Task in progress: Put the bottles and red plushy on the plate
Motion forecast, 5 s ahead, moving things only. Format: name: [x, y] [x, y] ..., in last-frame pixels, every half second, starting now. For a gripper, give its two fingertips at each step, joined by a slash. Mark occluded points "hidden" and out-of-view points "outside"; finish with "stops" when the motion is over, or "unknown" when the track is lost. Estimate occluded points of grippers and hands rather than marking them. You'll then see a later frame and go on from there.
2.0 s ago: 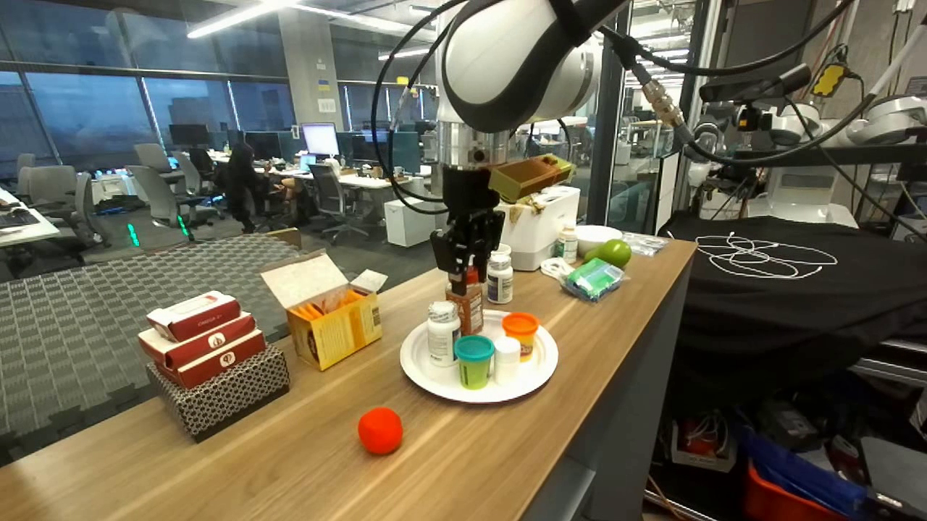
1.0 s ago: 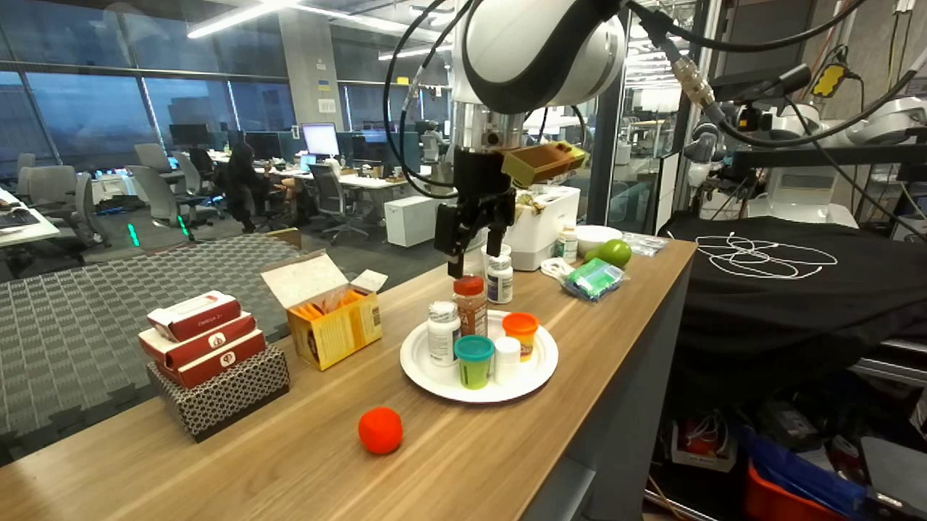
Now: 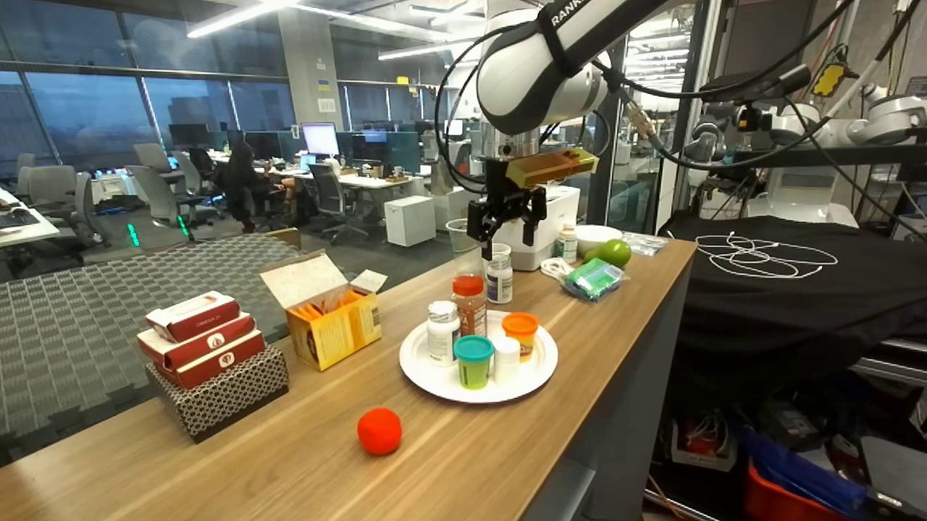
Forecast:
white bottle with purple label: [500, 279] [498, 279] [497, 278] [499, 284] [501, 290] [503, 297] [505, 305] [504, 312] stops
gripper: [527, 246]/[490, 260] [521, 258]/[485, 273] [509, 265]/[491, 271] [506, 253]/[487, 259] [505, 262]/[485, 269] [520, 280]/[500, 288] [525, 285]/[504, 294] [516, 299]/[496, 308] [519, 289]/[484, 304] [516, 255]/[474, 274] [480, 262]/[437, 293]

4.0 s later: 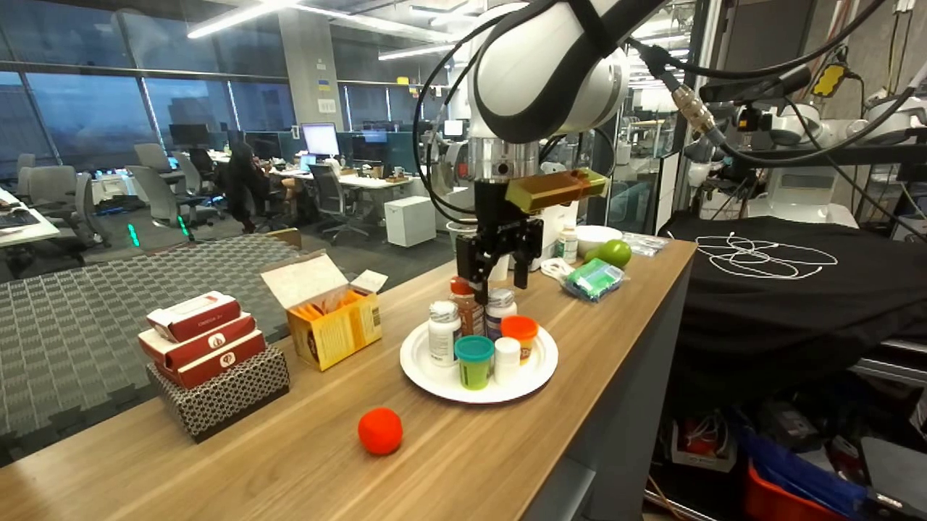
red plush ball: [380, 430] [380, 430] [380, 430] [380, 430] [380, 430] [380, 430] [380, 430] [382, 426] [381, 401] [390, 368] [416, 343]
gripper: [519, 289]/[484, 304] [516, 255]/[474, 274] [480, 262]/[437, 293] [451, 345]/[421, 398] [425, 390]/[405, 455] [404, 403]/[386, 467] [388, 403]/[369, 464] [386, 409]/[370, 461] [388, 406]/[378, 435] [390, 336]/[377, 359] [436, 324]/[425, 344]

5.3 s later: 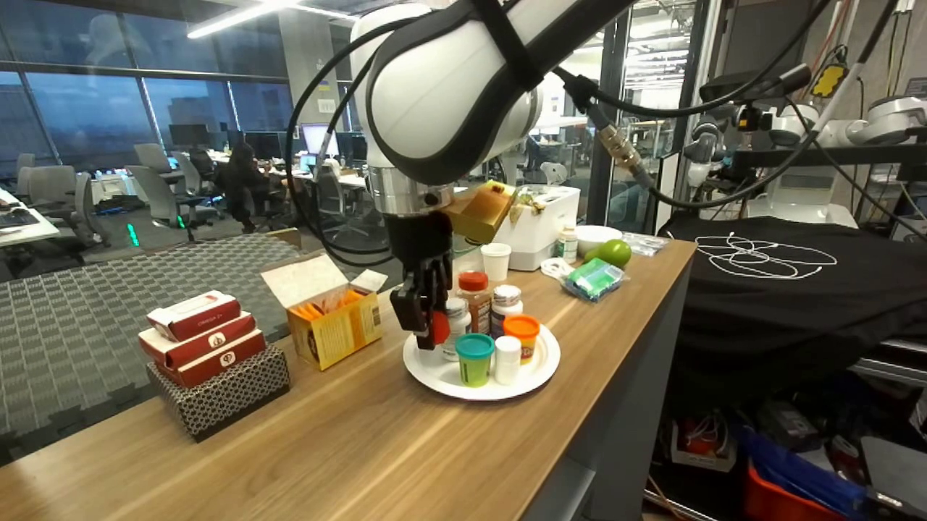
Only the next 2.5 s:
red plush ball: [433, 327] [439, 348] [443, 360] stops
gripper: [439, 327]/[428, 347] [440, 327]/[422, 361] [435, 315]/[415, 355] [457, 242]/[435, 275] [512, 170]/[481, 192] [547, 186]/[517, 209]

